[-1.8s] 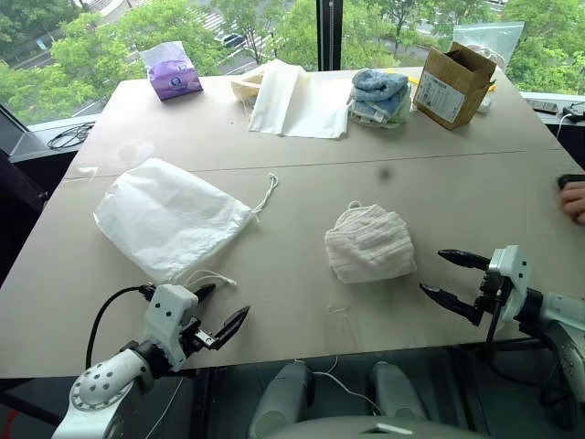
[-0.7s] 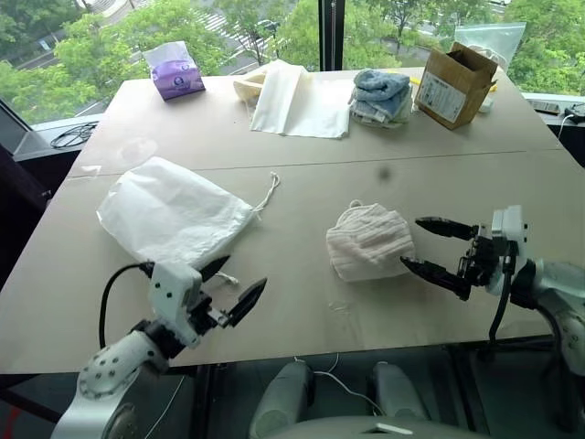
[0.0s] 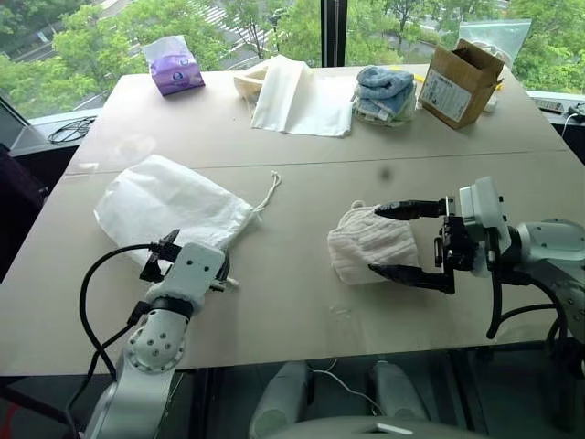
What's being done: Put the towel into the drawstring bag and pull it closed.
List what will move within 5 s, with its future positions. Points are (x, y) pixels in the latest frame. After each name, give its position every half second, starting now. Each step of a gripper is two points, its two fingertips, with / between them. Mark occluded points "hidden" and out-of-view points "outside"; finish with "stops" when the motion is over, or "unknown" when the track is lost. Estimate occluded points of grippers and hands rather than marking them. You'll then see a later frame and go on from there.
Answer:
white drawstring bag: (170, 216) (174, 210) (175, 208) (175, 206) (166, 201) (178, 187) (212, 176) (229, 179) (230, 183) (230, 183) (230, 177)
left gripper: (179, 230)/(228, 251) (165, 235)/(215, 253) (166, 238)/(214, 255) (167, 235)/(214, 253) (176, 238)/(200, 246) (197, 230)/(205, 232) (218, 214)/(231, 220) (224, 212)/(248, 232) (214, 215)/(244, 241) (202, 210)/(234, 236) (197, 197)/(231, 222)

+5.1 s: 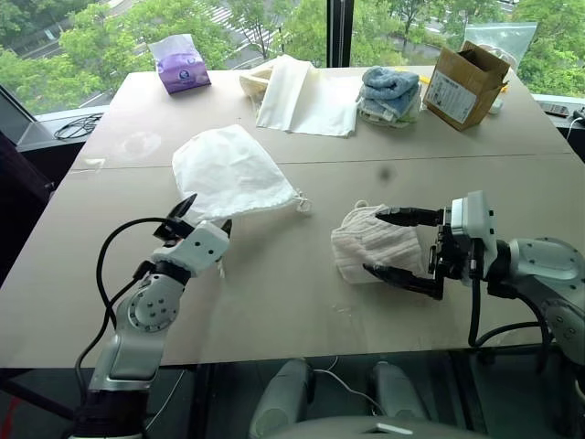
white drawstring bag: (230, 176) (230, 175) (230, 175) (230, 174) (230, 171) (230, 169) (230, 162) (230, 152) (234, 149) (242, 154) (253, 162)
folded pale pink towel: (376, 244) (376, 244) (376, 244) (376, 244) (376, 244) (376, 244) (374, 244) (372, 243) (366, 242) (353, 246) (329, 225)
left gripper: (197, 194)/(230, 219) (187, 200)/(222, 224) (180, 204)/(216, 228) (182, 199)/(215, 224) (193, 192)/(219, 218) (204, 184)/(224, 212) (204, 168)/(213, 181) (192, 135)/(198, 139) (189, 120)/(194, 121) (202, 128)/(207, 130) (229, 143)/(235, 145)
right gripper: (375, 216)/(363, 265) (375, 217)/(363, 266) (375, 218)/(362, 266) (375, 218)/(362, 266) (375, 217)/(361, 266) (375, 217)/(361, 266) (383, 217)/(365, 257) (397, 216)/(372, 243) (399, 228)/(369, 242) (367, 245)/(359, 251) (346, 223)/(341, 225)

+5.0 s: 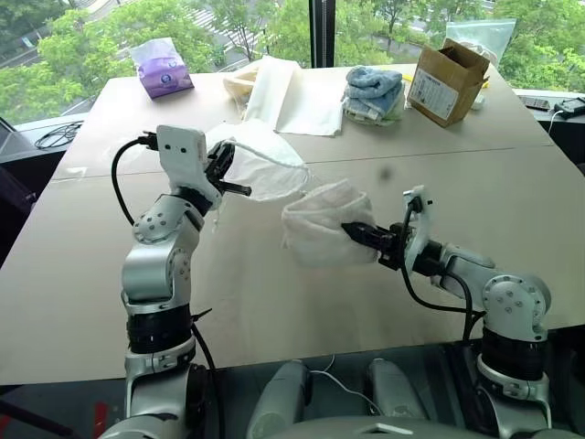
white drawstring bag: (253, 162) (264, 167) (275, 179) (282, 179) (274, 157) (267, 136) (257, 130) (238, 129) (220, 128) (227, 137) (247, 152)
folded pale pink towel: (329, 225) (295, 213) (286, 239) (286, 238) (300, 218) (314, 197) (314, 188) (301, 186) (287, 183) (282, 174) (287, 179)
left gripper: (229, 143)/(235, 145) (246, 148)/(251, 153) (252, 150)/(258, 156) (265, 165)/(271, 171) (276, 175)/(281, 179) (286, 185)/(291, 188) (290, 183)/(294, 186) (293, 179)/(298, 183) (296, 175)/(301, 179) (301, 181)/(305, 185) (314, 188)/(318, 192)
right gripper: (346, 223)/(341, 225) (315, 211)/(310, 213) (306, 238)/(301, 240) (306, 236)/(301, 238) (321, 217)/(316, 219) (336, 198)/(332, 200) (334, 187)/(329, 189) (312, 184)/(307, 186) (290, 180)/(286, 183) (292, 175)/(287, 178) (302, 182)/(298, 185)

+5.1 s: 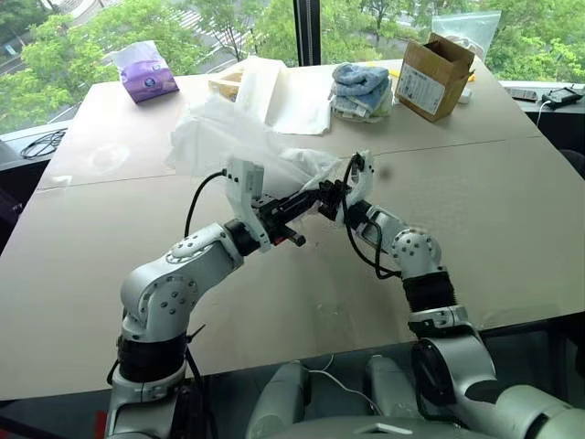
white drawstring bag: (251, 155) (256, 154) (268, 162) (261, 180) (255, 190) (252, 193) (252, 194) (250, 196) (254, 194) (271, 191) (276, 190)
folded pale pink towel: (288, 181) (288, 174) (290, 178) (282, 187) (277, 193) (275, 195) (275, 197) (274, 198) (277, 196) (291, 195) (296, 194)
left gripper: (317, 189)/(321, 193) (310, 183)/(314, 187) (319, 177)/(323, 181) (317, 161)/(322, 164) (284, 163)/(288, 165) (277, 165)/(281, 168) (275, 169)/(278, 171) (273, 173)/(276, 175) (272, 175)/(277, 178) (281, 191)/(295, 197) (294, 228)/(311, 239)
right gripper: (304, 184)/(300, 187) (304, 179)/(300, 182) (311, 174)/(306, 177) (306, 177)/(298, 189) (329, 179)/(318, 187) (361, 172)/(339, 202) (334, 167)/(320, 194) (334, 165)/(329, 169) (346, 155)/(342, 159) (364, 150)/(360, 154) (364, 146)/(359, 150)

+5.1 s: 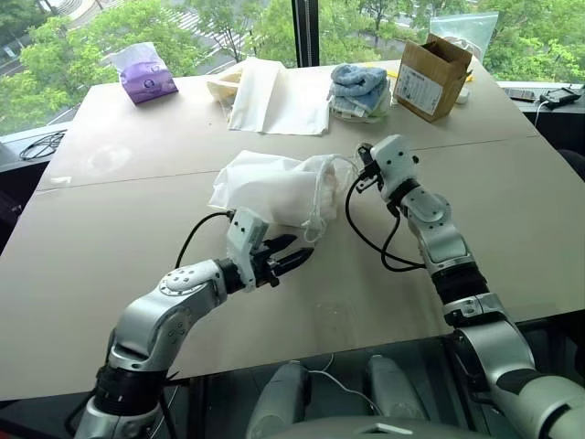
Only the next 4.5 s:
white drawstring bag: (276, 189) (276, 189) (277, 183) (278, 156) (285, 148) (289, 132) (290, 106) (300, 148) (306, 128) (307, 174)
folded pale pink towel: (296, 194) (296, 194) (296, 188) (291, 165) (290, 156) (292, 141) (290, 122) (299, 172) (307, 140) (308, 171)
left gripper: (297, 236)/(314, 249) (306, 224)/(322, 234) (280, 212)/(285, 214) (165, 159)/(171, 159) (109, 137)/(115, 137) (81, 74)/(87, 74) (29, 2)/(35, 2) (48, 42)/(55, 42) (54, 121)/(60, 119) (167, 175)/(172, 176)
right gripper: (363, 145)/(358, 149) (358, 149)/(353, 153) (362, 153)/(357, 156) (400, 155)/(396, 157) (452, 129)/(447, 129) (484, 67)/(478, 67) (530, 0)/(524, 0) (526, 16)/(519, 16) (548, 74)/(541, 74) (450, 153)/(444, 157)

